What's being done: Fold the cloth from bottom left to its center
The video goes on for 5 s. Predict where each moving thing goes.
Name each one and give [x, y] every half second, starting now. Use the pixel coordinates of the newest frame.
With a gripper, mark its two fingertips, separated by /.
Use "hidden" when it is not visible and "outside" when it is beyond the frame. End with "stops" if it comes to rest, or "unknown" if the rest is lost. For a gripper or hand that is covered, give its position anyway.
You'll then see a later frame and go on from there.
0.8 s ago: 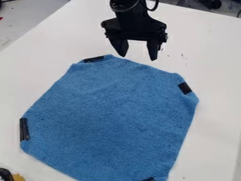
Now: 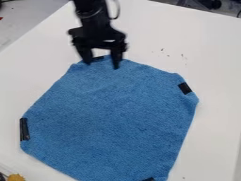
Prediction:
blue cloth with black tape: [109, 119] [109, 119] [109, 119] [109, 119] [108, 119] [111, 118] [113, 116] [117, 116] [122, 115] [126, 115] [126, 115]
black robot gripper: [88, 64]/[116, 69] [41, 94]/[71, 97] [7, 118]/[39, 120] [1, 132]/[28, 133] [0, 127]/[22, 130] [19, 111]/[33, 113] [37, 95]/[44, 96] [60, 89]/[64, 90] [85, 90]/[89, 91] [106, 90]/[111, 90] [107, 82]/[121, 84]

